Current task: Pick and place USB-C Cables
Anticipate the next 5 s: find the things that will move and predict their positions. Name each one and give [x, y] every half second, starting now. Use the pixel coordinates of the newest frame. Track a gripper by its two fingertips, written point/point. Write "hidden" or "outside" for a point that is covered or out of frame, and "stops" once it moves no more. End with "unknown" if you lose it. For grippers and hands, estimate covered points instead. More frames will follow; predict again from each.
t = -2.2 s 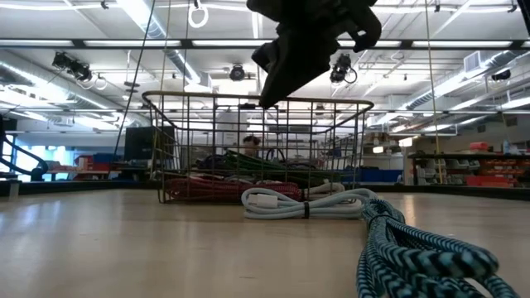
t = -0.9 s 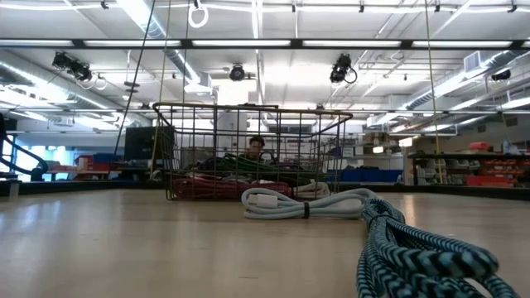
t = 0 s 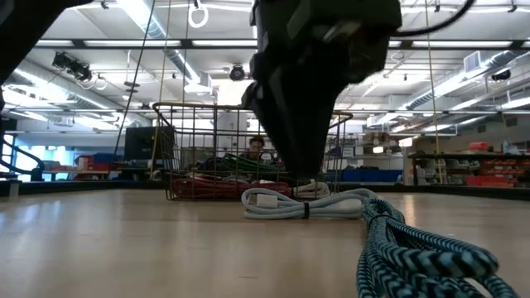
white coiled cable: [309, 204] [311, 204] [320, 204] [319, 205] [324, 205] [353, 71] hidden hidden hidden [228, 113] [227, 156]
robot's left gripper: [300, 166]/[317, 162] [302, 187]/[315, 190] [315, 214]/[333, 218] [315, 215]/[340, 220] [329, 216]/[333, 216] [361, 99]/[366, 96] outside [232, 0]/outside [241, 58]/[241, 57] [228, 118]/[229, 117] [231, 119]/[233, 116]

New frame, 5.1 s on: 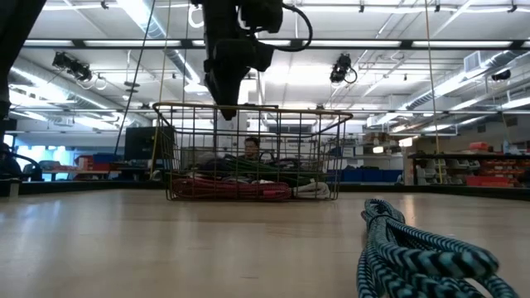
blue and black braided cable: [424, 257] [424, 257] [424, 257] [424, 257] [424, 257] [411, 258] [344, 244] [295, 180] [278, 91] [262, 82] [258, 147]
robot's left gripper: [230, 119]/[234, 115] [259, 46]/[268, 28] outside outside outside outside outside outside stops
robot's right gripper: outside outside outside [383, 12]/[377, 17] [411, 101]/[370, 120] [415, 214]/[362, 213] [394, 233]/[369, 232] [313, 59]/[309, 62] outside [284, 89]/[283, 90] [281, 128]/[279, 130]

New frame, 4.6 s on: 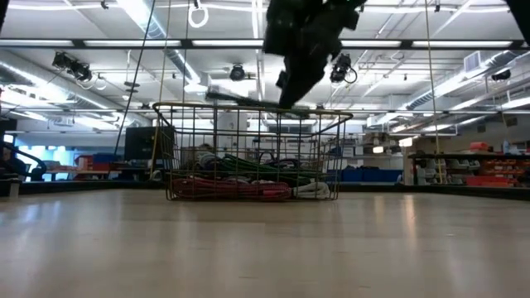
gold wire basket: [253, 151] [253, 151] [253, 151] [257, 151] [280, 151] [306, 149] [335, 146] [341, 145] [341, 145] [346, 144] [351, 142]
white coiled cable: [227, 165] [227, 165] [227, 165] [230, 165] [247, 165] [266, 166] [286, 166] [290, 166] [290, 166] [291, 164] [295, 164]
blue and black braided cable: [258, 104] [258, 158] [258, 179] [262, 179] [282, 179] [304, 180] [329, 180] [335, 180] [335, 180] [344, 181] [354, 181]
robot's right gripper: [283, 106]/[282, 107] [281, 123]/[278, 126] [292, 121]/[290, 123] [301, 123]/[301, 123] [344, 156]/[344, 156] [397, 151]/[397, 151] [407, 89]/[407, 89] [344, 47]/[344, 47] [302, 116]/[302, 116] [284, 142]/[284, 142] [262, 125]/[262, 125]

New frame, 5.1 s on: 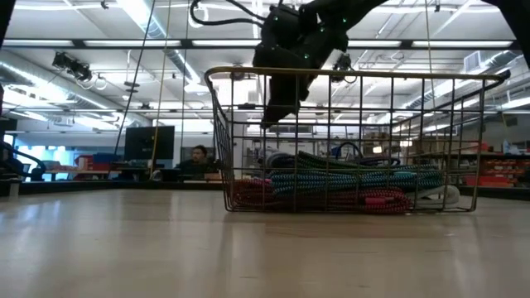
gold wire basket: [352, 142] [352, 142] [344, 141] [335, 140] [322, 139] [307, 138] [295, 137] stops
white coiled cable: [296, 164] [296, 164] [290, 163] [282, 163] [272, 162] [259, 161] [249, 161] stops
blue and black braided cable: [356, 180] [356, 180] [349, 180] [341, 180] [330, 180] [317, 180] [306, 180] stops
robot's right gripper: [263, 125]/[263, 125] [321, 64]/[321, 64] [401, 81]/[401, 81] [419, 120]/[419, 120] [386, 114]/[386, 114] [360, 61]/[360, 61] [375, 100]/[375, 100] [386, 79]/[386, 79] [369, 61]/[369, 61] [315, 81]/[315, 81] [299, 94]/[299, 94]

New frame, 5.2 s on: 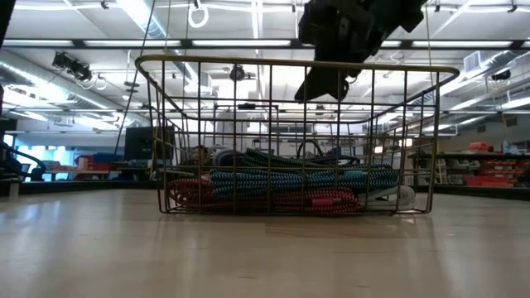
gold wire basket: [296, 137] [296, 138] [301, 140] [301, 141] [301, 141] [302, 141] stops
robot's right gripper: [298, 99]/[298, 99] [288, 136]/[288, 136] [285, 137]/[285, 137] [288, 117]/[288, 117] [351, 116]/[351, 116] [340, 99]/[340, 99] [347, 87]/[347, 87] [320, 7]/[320, 7] outside outside outside

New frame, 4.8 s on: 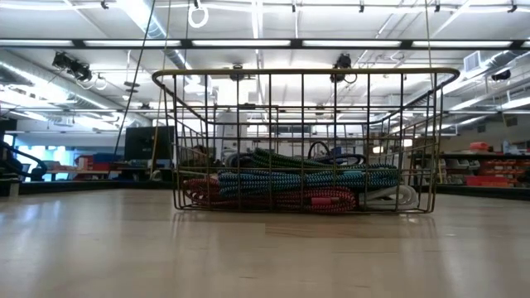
robot's left gripper: outside outside outside outside outside [120, 24]/outside [144, 29]/[132, 11] [147, 30]/[133, 10] [147, 35]/[133, 15] [150, 43]/[140, 26] [153, 52]/[146, 36]
robot's right gripper: outside outside outside outside outside outside outside outside [447, 6]/[446, 7] [430, 31]/[429, 32] [408, 59]/[407, 61]

